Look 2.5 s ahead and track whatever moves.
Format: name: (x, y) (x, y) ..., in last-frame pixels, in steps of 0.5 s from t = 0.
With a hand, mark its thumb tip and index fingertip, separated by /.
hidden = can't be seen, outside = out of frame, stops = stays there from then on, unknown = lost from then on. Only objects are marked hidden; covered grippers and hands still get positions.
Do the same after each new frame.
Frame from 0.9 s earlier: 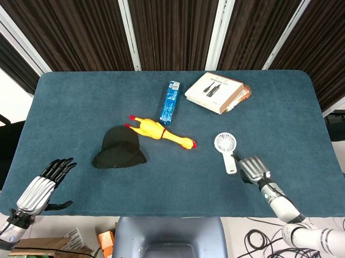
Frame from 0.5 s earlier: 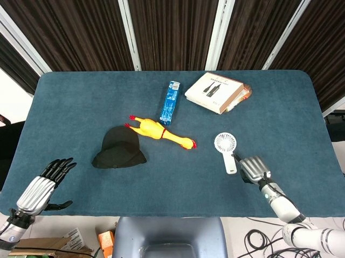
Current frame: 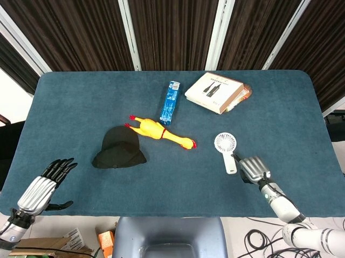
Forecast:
right robot hand: (241, 171)/(232, 155) (240, 171)/(231, 155) (239, 171)/(230, 155) (240, 171)/(231, 155) (243, 169)/(235, 152) (265, 179)/(261, 156)

